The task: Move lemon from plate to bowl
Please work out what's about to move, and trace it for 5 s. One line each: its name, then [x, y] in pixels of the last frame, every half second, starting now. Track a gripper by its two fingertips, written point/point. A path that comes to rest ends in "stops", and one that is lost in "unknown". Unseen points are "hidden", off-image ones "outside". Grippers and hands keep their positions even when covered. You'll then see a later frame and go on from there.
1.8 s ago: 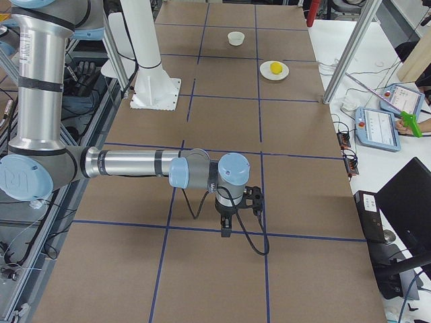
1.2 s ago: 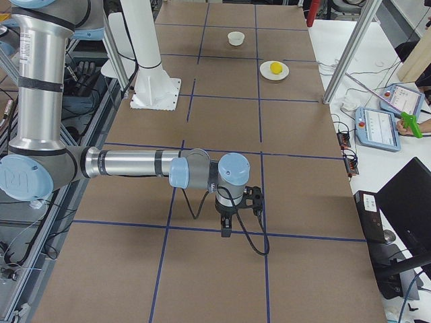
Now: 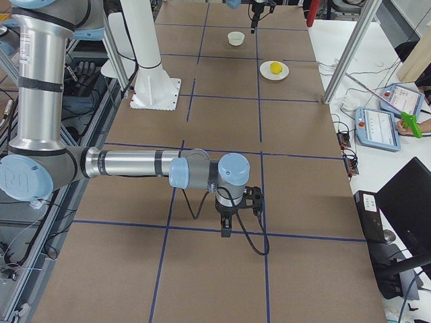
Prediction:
yellow lemon: [276, 68] [276, 68] [276, 68] [276, 68] [276, 68] [276, 66] [275, 58] [273, 50] [261, 39] [246, 31] [240, 30]
right gripper: [253, 34]/[255, 28] [264, 49]/[266, 43] [275, 63]/[277, 57] [275, 68]/[276, 62] [275, 71]/[276, 65] [274, 71]/[276, 65] [273, 63]/[275, 57] [273, 55]/[274, 49] [261, 44]/[262, 39] [246, 36]/[246, 30] [240, 34]/[240, 29]

